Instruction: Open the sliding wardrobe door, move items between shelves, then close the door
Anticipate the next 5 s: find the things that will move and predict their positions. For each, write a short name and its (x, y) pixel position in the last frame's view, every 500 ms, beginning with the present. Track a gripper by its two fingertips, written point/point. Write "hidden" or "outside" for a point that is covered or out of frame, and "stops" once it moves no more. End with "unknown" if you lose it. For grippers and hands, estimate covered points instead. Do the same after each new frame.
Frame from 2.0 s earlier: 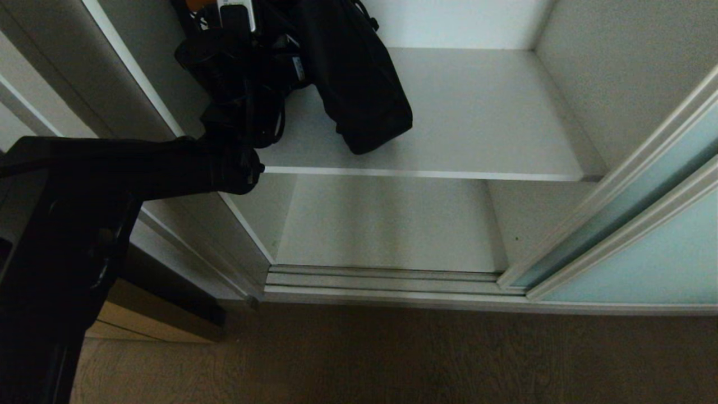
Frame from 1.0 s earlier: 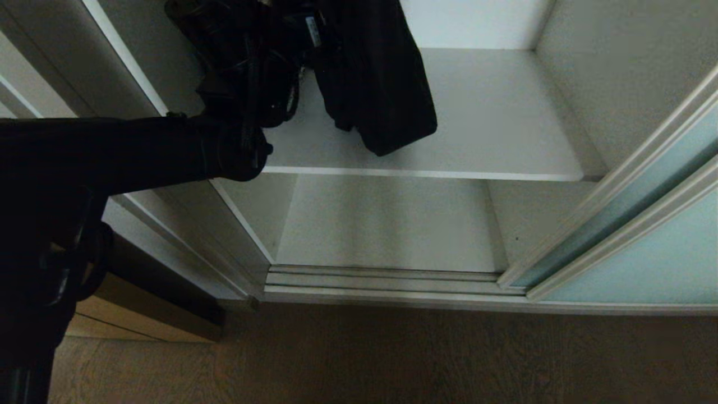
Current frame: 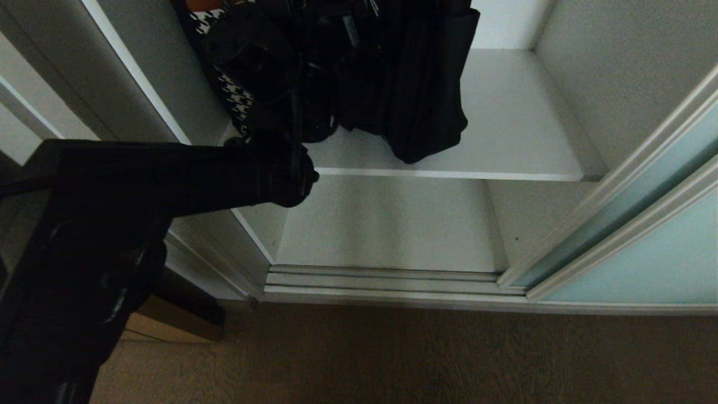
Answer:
black fabric bag: (406, 70) (425, 71) (444, 72) (467, 79) (461, 91) stops
robot's left gripper: (284, 0)/outside (324, 46)/(387, 38) (316, 24)/(386, 9) (315, 9)/outside outside outside outside outside outside outside outside

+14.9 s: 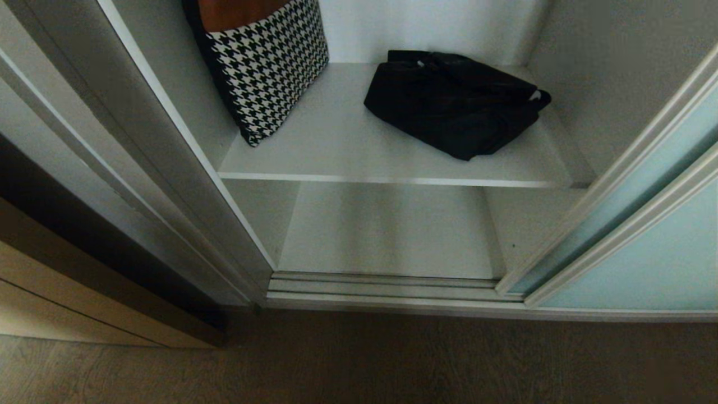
frosted glass sliding door: (653, 254) (653, 254) (653, 254) (653, 254) (651, 250) (644, 234) (630, 204) (612, 179) (594, 169) (582, 165) (578, 163)

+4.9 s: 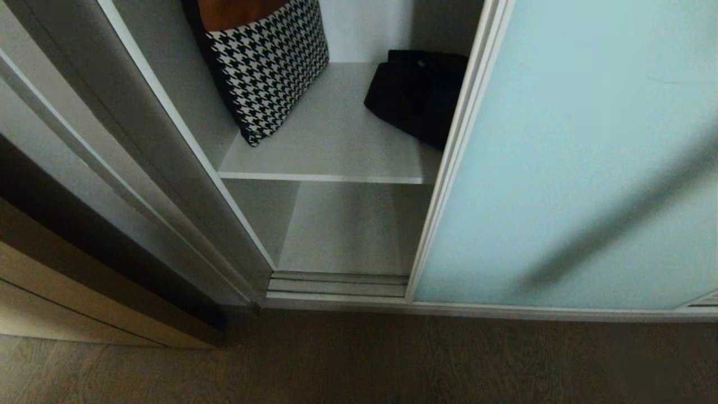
frosted glass sliding door: (578, 163) (578, 163) (578, 163) (575, 162) (567, 159) (548, 153) (527, 148) (509, 145) (496, 143) (491, 143) (490, 143)
robot's right gripper: outside outside outside (524, 8)/(525, 10) (483, 18)/(484, 19) (397, 55)/(399, 56) (391, 11)/(393, 12) outside outside outside outside

